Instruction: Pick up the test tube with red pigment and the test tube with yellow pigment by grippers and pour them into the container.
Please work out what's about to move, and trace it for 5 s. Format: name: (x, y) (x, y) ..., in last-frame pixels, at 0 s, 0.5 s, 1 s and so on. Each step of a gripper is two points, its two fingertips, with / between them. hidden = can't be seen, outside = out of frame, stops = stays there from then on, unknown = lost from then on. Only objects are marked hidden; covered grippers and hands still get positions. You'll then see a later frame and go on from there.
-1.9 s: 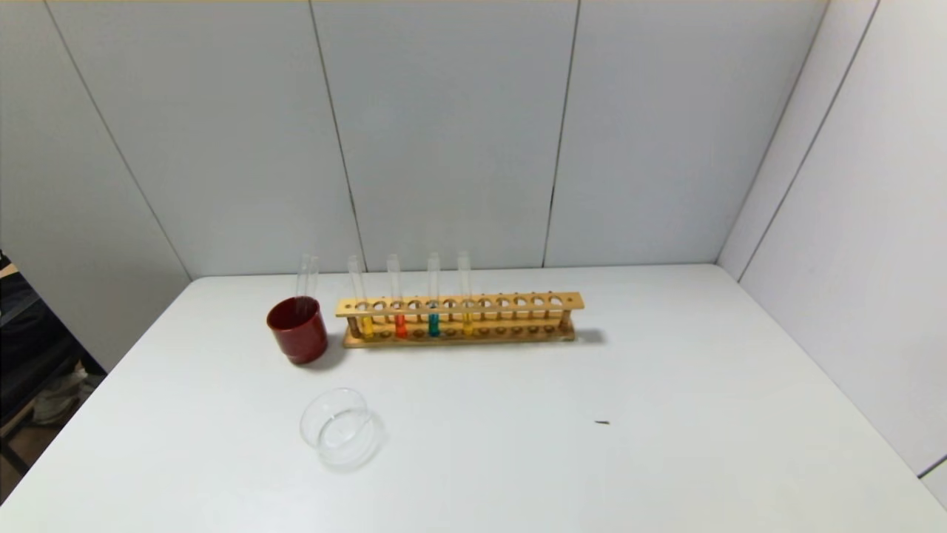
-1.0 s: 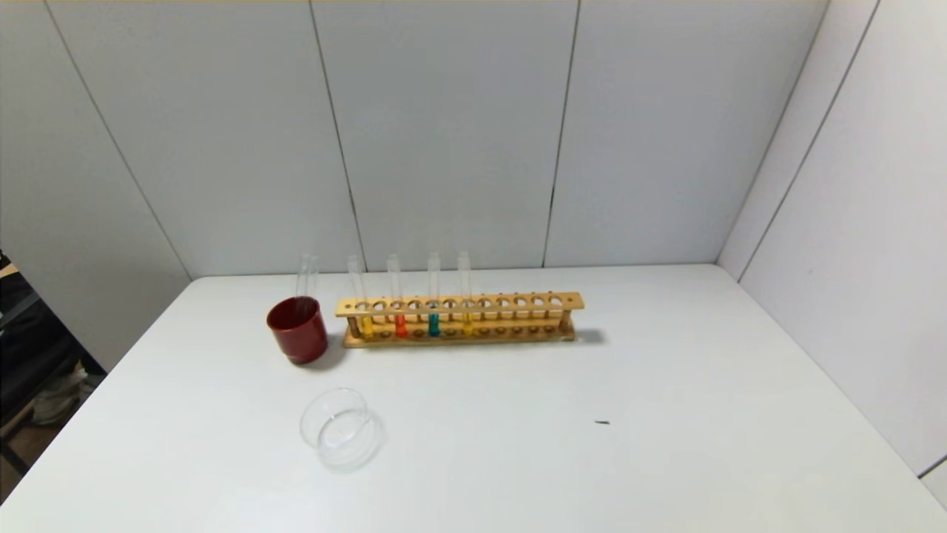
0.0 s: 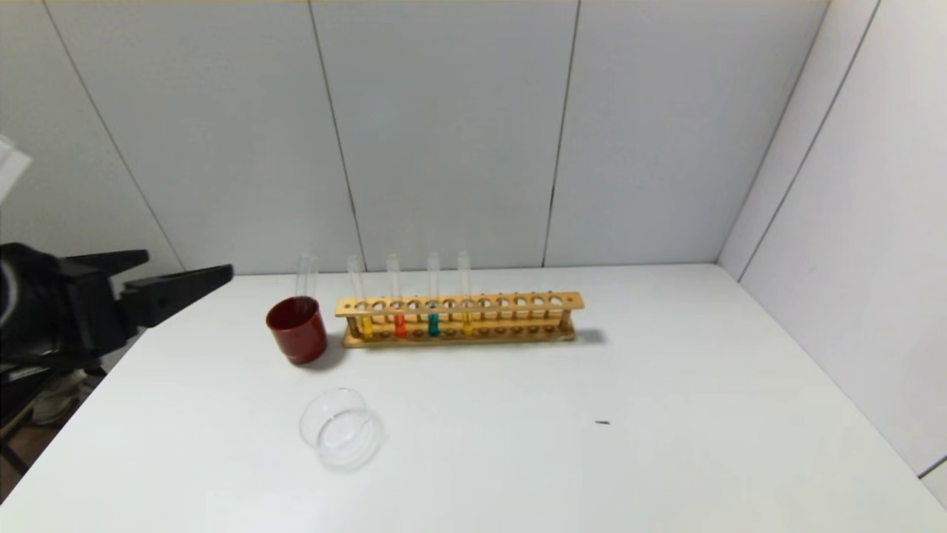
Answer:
test tube with yellow pigment: (361, 296) (361, 296) (361, 296) (361, 296) (361, 296) (359, 295) (327, 285) (294, 275) (264, 271) (254, 295) (277, 303)
robot's left gripper: (147, 260)/(221, 272) (272, 272)/(331, 280) (313, 282)/(368, 289) (326, 279)/(379, 284) (338, 274)/(383, 279) (356, 274)/(367, 275) (350, 250)/(359, 251) (320, 195)/(329, 196) (271, 239)/(277, 246) (273, 272)/(275, 285) (299, 292)/(299, 306)

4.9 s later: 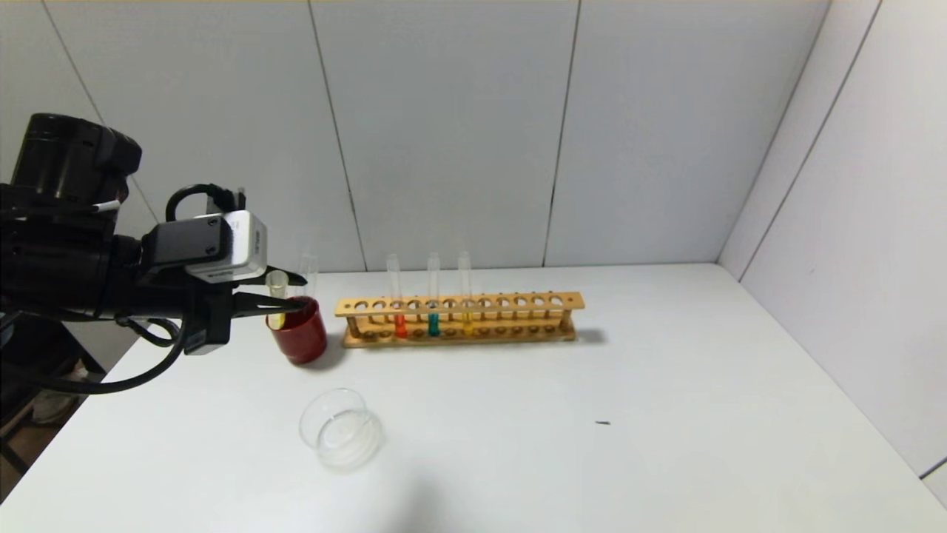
test tube with yellow pigment: (277, 299) (277, 328) (278, 358) (291, 373) (312, 362) (317, 345) (325, 327) (324, 317) stops
robot's left gripper: (299, 288)/(299, 302) (275, 293)/(275, 307) (281, 313)/(281, 327) (320, 376)/(317, 392) (333, 364)/(329, 379) (333, 344)/(330, 358) (344, 331)/(341, 343) (338, 325)/(334, 336) stops

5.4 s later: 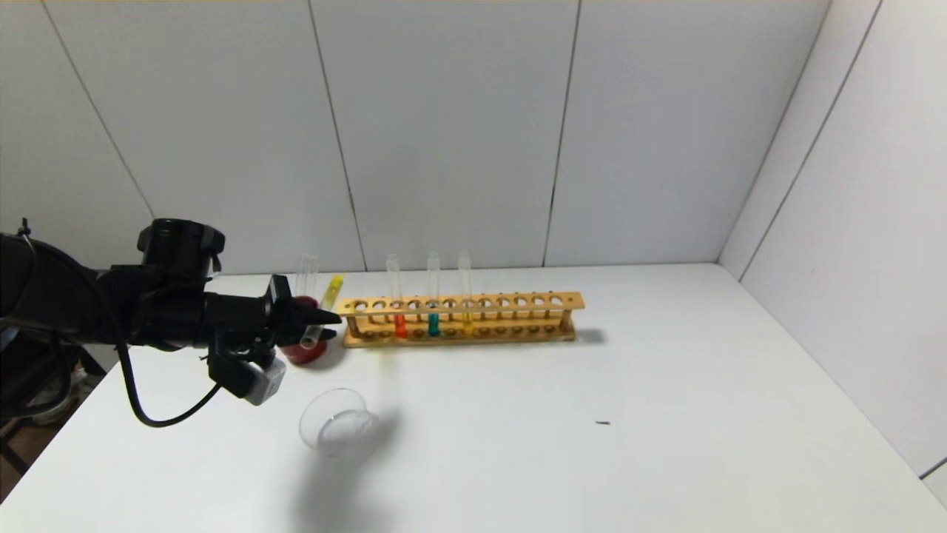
robot's left gripper: (336, 324)/(332, 333) (334, 340)/(330, 349) (342, 344)/(338, 352) (342, 341)/(337, 349) (340, 341)/(335, 348) (339, 341)/(333, 348) (339, 345)/(333, 352) (340, 343)/(334, 349) (340, 340)/(335, 346) (342, 336)/(336, 341) (338, 331)/(333, 336)

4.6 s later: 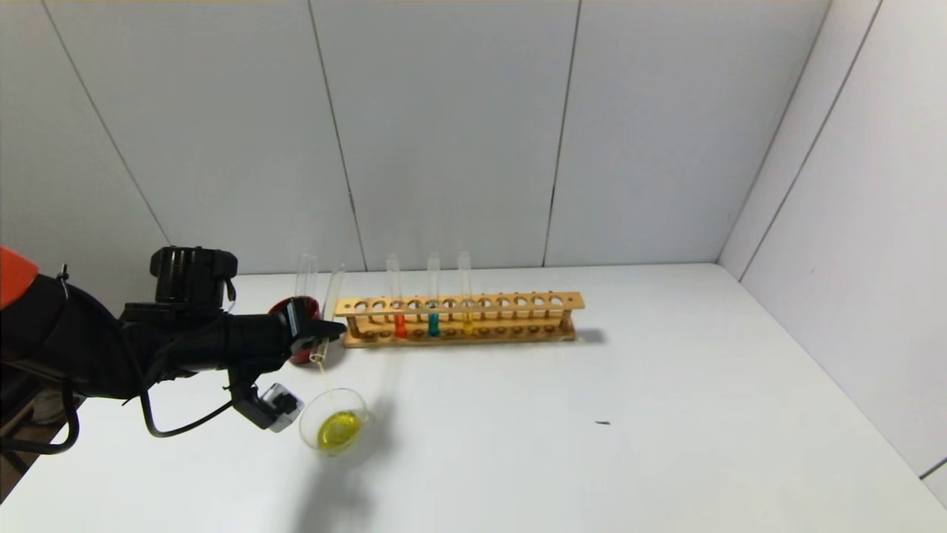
test tube with yellow pigment: (329, 315) (324, 309) (323, 308) (321, 295) (318, 287) (315, 285) (303, 279) (211, 249) (199, 236) (234, 255) (262, 280)
robot's left gripper: (342, 334)/(337, 339) (337, 332)/(331, 338) (337, 332)/(331, 337) (335, 316)/(329, 320) (334, 313)/(328, 317) (331, 314)/(324, 317) (326, 316)/(320, 321) (256, 200)/(260, 212) (210, 197)/(223, 202) (224, 232)/(235, 233) (257, 252)/(267, 253)

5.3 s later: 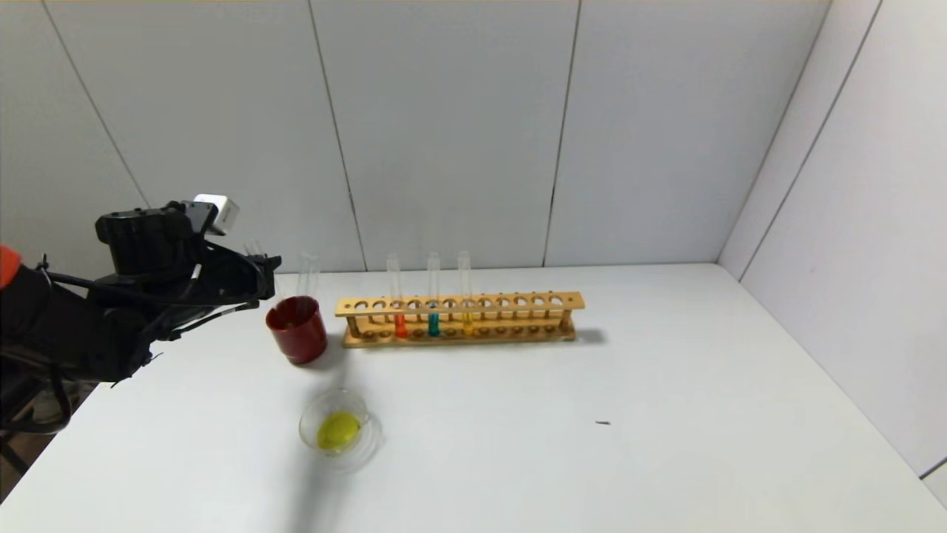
test tube with yellow pigment: (275, 293) (284, 306) (278, 320) stops
test tube with red pigment: (397, 296) (397, 296) (397, 296) (397, 296) (397, 296) (397, 296) (397, 296) (397, 296) (397, 296) (392, 276) (386, 257)
robot's left gripper: (269, 261)/(278, 262) (280, 277)/(288, 277) (274, 280)/(296, 282) (247, 254)/(302, 262) (264, 259)/(319, 277) (317, 274)/(368, 301) (357, 259)/(407, 282) (369, 267)/(417, 286) (374, 265)/(417, 281) (392, 261)/(402, 265) (400, 242)/(408, 245)

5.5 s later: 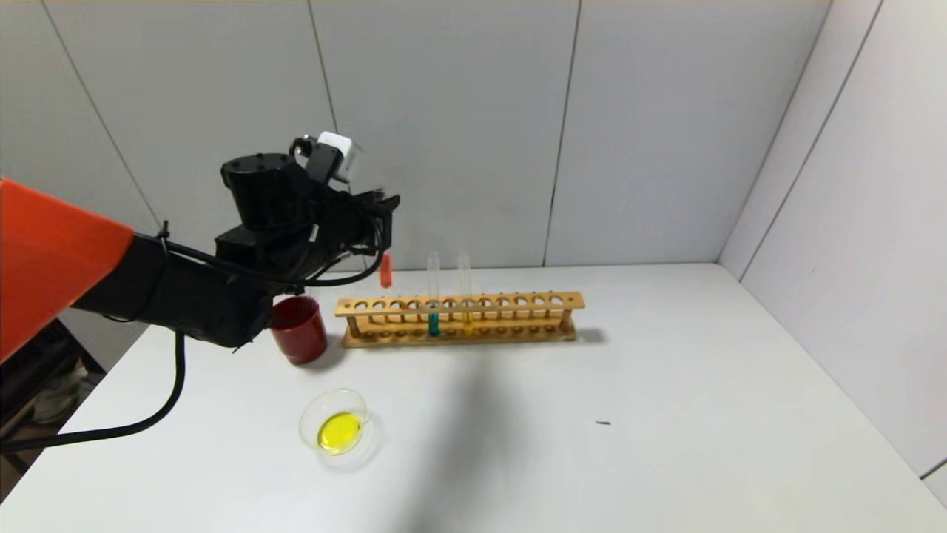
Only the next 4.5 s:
test tube with red pigment: (382, 238) (342, 220) (269, 233) (245, 234) (279, 272) (287, 297) (296, 305) (305, 302) (311, 294) (315, 287)
robot's left gripper: (389, 202)/(398, 205) (349, 169)/(358, 174) (275, 181)/(284, 189) (265, 200)/(272, 211) (305, 264)/(308, 277) (307, 290)/(310, 304) (313, 330)/(316, 343) (334, 308)/(335, 320) (341, 306)/(342, 317) (333, 307)/(335, 317)

